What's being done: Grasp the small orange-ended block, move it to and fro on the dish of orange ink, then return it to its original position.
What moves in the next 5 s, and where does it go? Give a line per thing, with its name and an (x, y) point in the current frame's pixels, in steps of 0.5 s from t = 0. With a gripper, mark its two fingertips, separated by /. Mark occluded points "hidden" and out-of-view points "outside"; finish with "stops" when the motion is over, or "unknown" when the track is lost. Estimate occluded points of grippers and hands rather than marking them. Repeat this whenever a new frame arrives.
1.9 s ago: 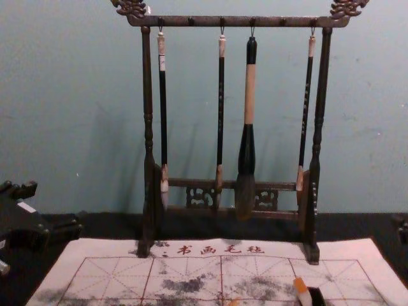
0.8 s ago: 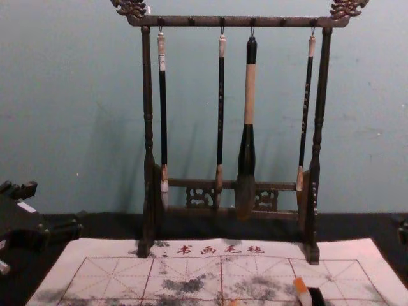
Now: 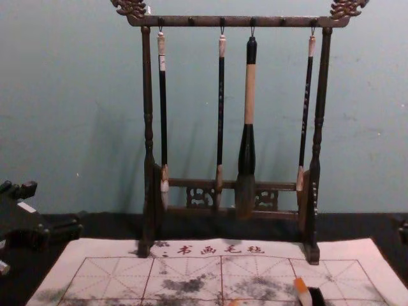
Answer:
robot's right gripper: (396, 219)/outside (390, 240)/outside (364, 293)/(407, 247) outside/(369, 268) outside/(338, 265) (275, 301)/(321, 254) (278, 304)/(324, 257) outside/(324, 260) (280, 305)/(321, 261) (291, 293)/(311, 272) (300, 286)/(307, 280)

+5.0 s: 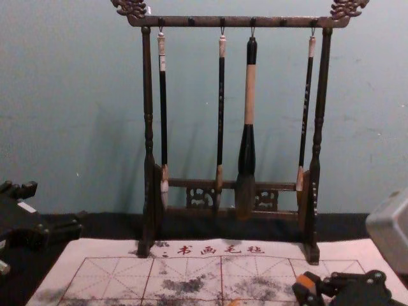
small orange-ended block: (308, 302) (311, 294) (323, 261) (324, 235) (297, 229) (261, 251) (241, 277) (231, 290) (226, 296) (225, 299) (229, 301)
robot's right gripper: (300, 286)/(307, 280) (300, 286)/(307, 280) (317, 242)/(324, 237) (330, 212)/(337, 209) (297, 200)/(303, 196) (259, 231)/(263, 225) (237, 269)/(241, 262) (227, 273)/(231, 267) (221, 278)/(226, 272) (220, 282)/(225, 276) (225, 284)/(230, 277)

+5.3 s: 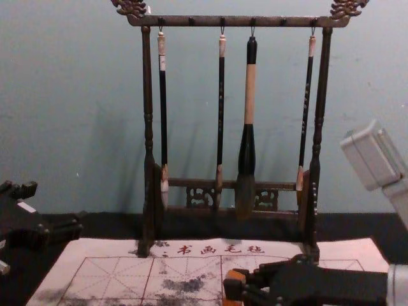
small orange-ended block: (233, 302) (235, 305) (226, 305) (213, 305) (212, 303) (223, 299) (236, 302) (235, 305) (221, 305) (216, 304) (220, 300)
robot's right gripper: (230, 284)/(234, 278) (233, 293)/(238, 286) (220, 300)/(224, 293) (205, 297)/(210, 290) (205, 287)/(210, 281) (219, 279)/(224, 273) (236, 283)/(241, 277) (234, 291)/(239, 285) (214, 304)/(219, 297) (202, 294)/(207, 288) (210, 283)/(215, 278)

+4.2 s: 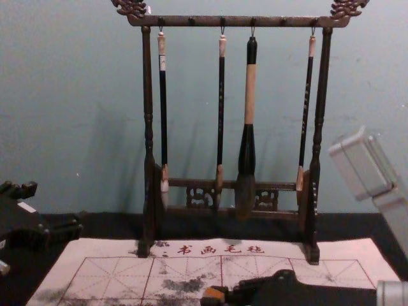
small orange-ended block: (214, 305) (218, 303) (221, 299) (230, 299) (240, 303) (235, 305) (226, 305) (220, 304) (215, 302) (229, 278) (242, 253)
robot's right gripper: (207, 303)/(212, 296) (204, 291)/(209, 285) (215, 279)/(220, 273) (229, 281)/(234, 275) (238, 286)/(243, 280) (234, 297)/(239, 290) (214, 302)/(219, 295) (204, 288)/(209, 282) (211, 284)/(216, 278) (220, 280)/(225, 275) (228, 261)/(233, 256)

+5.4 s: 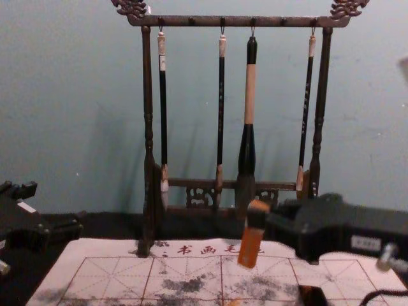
small orange-ended block: (253, 234) (299, 240) (327, 249) (328, 263) (326, 265) (324, 267) (322, 272) (320, 283) (319, 296) (319, 301) (317, 303)
robot's right gripper: (253, 212)/(258, 208) (312, 197)/(317, 194) (328, 230)/(333, 226) (328, 240)/(334, 236) (324, 246)/(330, 243) (325, 244)/(331, 241) (322, 248)/(328, 245) (320, 260)/(326, 257) (317, 275)/(323, 272) (319, 281)/(325, 278) (318, 280)/(325, 277)

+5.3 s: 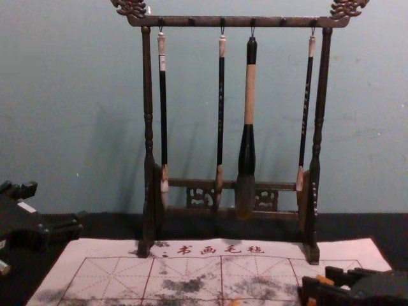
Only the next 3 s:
robot's right gripper: (309, 282)/(328, 273) (299, 287)/(337, 269) (306, 247)/(349, 230) (363, 273)/outside (364, 288)/outside (364, 286)/outside (364, 285)/outside

